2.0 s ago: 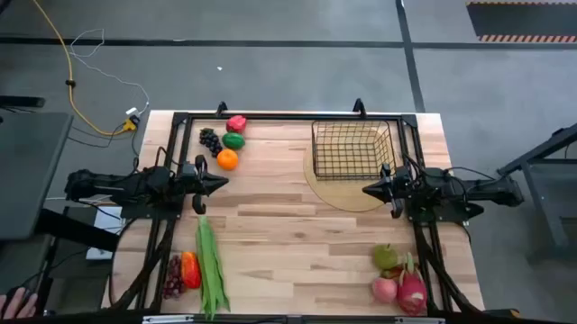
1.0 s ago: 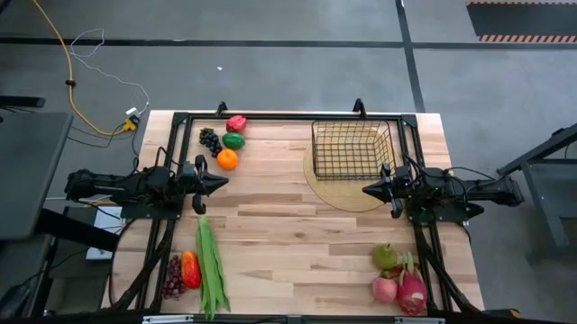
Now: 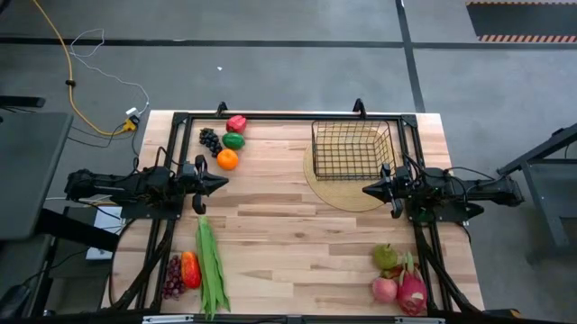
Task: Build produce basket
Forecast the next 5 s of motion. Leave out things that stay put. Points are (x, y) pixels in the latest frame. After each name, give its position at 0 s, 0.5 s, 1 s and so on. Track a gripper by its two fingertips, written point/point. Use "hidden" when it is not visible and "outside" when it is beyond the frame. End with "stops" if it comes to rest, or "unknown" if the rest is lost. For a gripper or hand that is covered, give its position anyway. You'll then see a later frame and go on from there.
robot's left gripper: (229, 182)/(229, 182) (229, 180)/(229, 181) (218, 147)/(219, 149) (214, 137)/(225, 149) (216, 144)/(230, 152) (219, 154)/(233, 162) (224, 151)/(238, 159) (226, 150)/(235, 156) (227, 149)/(232, 153) (230, 147)/(231, 148) (218, 142)/(227, 152)

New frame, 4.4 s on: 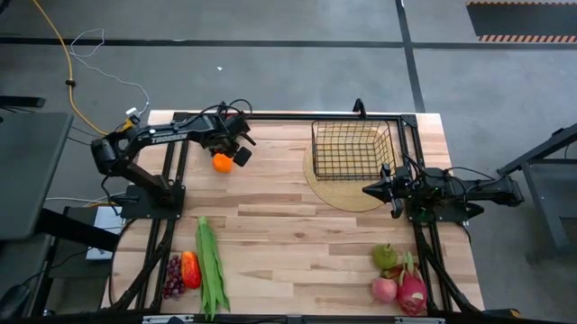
orange: (223, 162) (224, 162) (225, 162) (226, 162) (226, 161) (230, 163) (252, 161) (275, 152) (267, 150) stops
robot's left gripper: (231, 149)/(232, 150) (220, 142)/(227, 149) (215, 150)/(228, 164) (219, 155)/(231, 168) (220, 156)/(231, 171) (225, 159)/(235, 173) (239, 165)/(249, 178) (275, 147)/(282, 161) (263, 144)/(266, 159) stops
robot's right gripper: (362, 190)/(362, 190) (362, 190)/(362, 190) (362, 190)/(362, 190) (362, 190)/(362, 190) (362, 190)/(362, 190) (362, 190)/(362, 190) (362, 190)/(362, 190) (362, 190)/(362, 190) (362, 190)/(362, 190) (363, 181)/(363, 181) (382, 147)/(382, 146)

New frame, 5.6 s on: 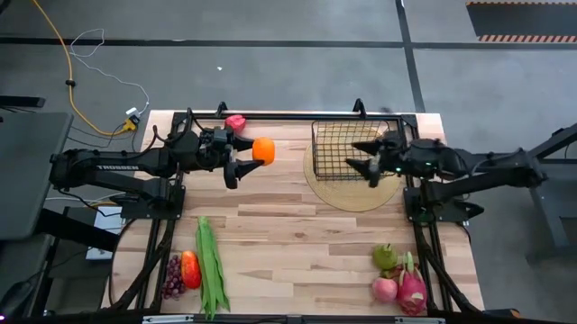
orange: (263, 151) (264, 150) (267, 151) (271, 153) (274, 156) (279, 153) (309, 144) (347, 138) (360, 138) (359, 144) (360, 146)
robot's left gripper: (262, 144)/(264, 162) (263, 148)/(263, 155) (271, 155)/(271, 158) (275, 157)/(272, 159) (275, 156)/(272, 158) (275, 153)/(271, 159) (253, 121)/(261, 136) (246, 118)/(254, 139) stops
robot's right gripper: (343, 160)/(350, 145) (307, 166)/(312, 139) (272, 169)/(276, 141) (269, 174)/(271, 145) (268, 170)/(270, 145) (269, 168)/(271, 144) (303, 150)/(309, 127) (345, 147)/(358, 135) (353, 142)/(371, 139) (350, 149)/(366, 148) (350, 148)/(369, 148)

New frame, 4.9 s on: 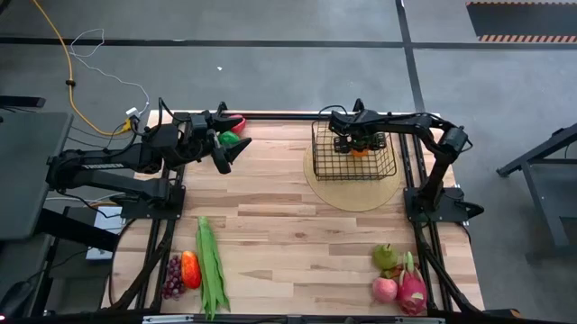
robot's left gripper: (243, 120)/(252, 139) (243, 120)/(252, 139) (243, 120)/(252, 139) (245, 121)/(252, 141) (245, 127)/(250, 148) (240, 124)/(244, 146) (240, 125)/(244, 146) (242, 133)/(242, 155) (242, 132)/(243, 153) stops
robot's right gripper: (350, 150)/(368, 149) (350, 148)/(369, 147) (352, 148)/(371, 147) (349, 149)/(370, 148) (347, 138)/(367, 134) (357, 131)/(376, 121) (355, 138)/(369, 126) (336, 193)/(343, 182) (379, 256)/(396, 240) (377, 261)/(396, 245) (379, 264)/(397, 249)

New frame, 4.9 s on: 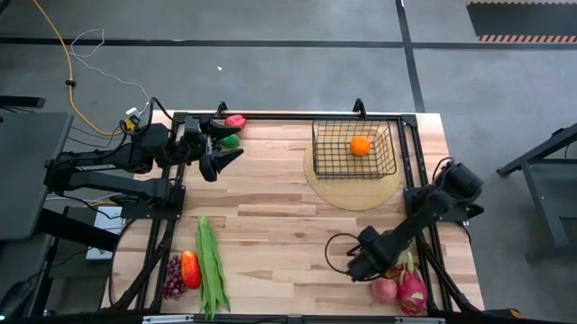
yellow-green pear: hidden hidden (364, 225) (329, 172) (326, 141) (339, 127) (343, 141) (343, 143) stops
robot's right gripper: (378, 263)/(397, 248) (381, 262)/(396, 251) (359, 237)/(370, 224) (316, 174)/(319, 155) (315, 158)/(318, 140) (341, 137)/(357, 131) (334, 144)/(350, 142) (333, 146)/(349, 144) (330, 148)/(350, 146) (332, 141)/(352, 138) (326, 140)/(338, 126)

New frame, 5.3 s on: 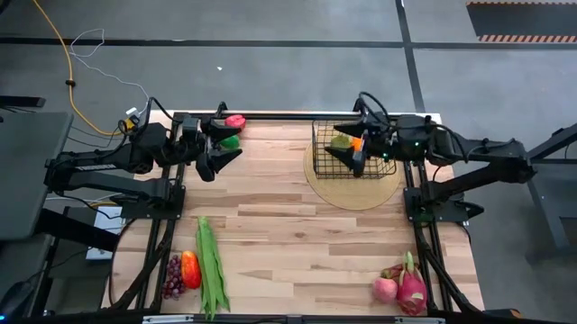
dark green avocado: (229, 140) (229, 140) (229, 140) (229, 140) (229, 140) (229, 140) (228, 140) (232, 135) (241, 130) (226, 137) (226, 142)
robot's left gripper: (242, 130)/(242, 150) (240, 123)/(246, 138) (218, 138)/(238, 136) (220, 140)/(237, 131) (223, 148)/(237, 136) (224, 148)/(237, 134) (219, 144)/(232, 132) (224, 141)/(235, 133) (246, 110)/(254, 116) (226, 126)/(225, 144) (238, 131)/(237, 147)
robot's right gripper: (325, 148)/(333, 128) (327, 163)/(332, 141) (330, 161)/(338, 142) stops

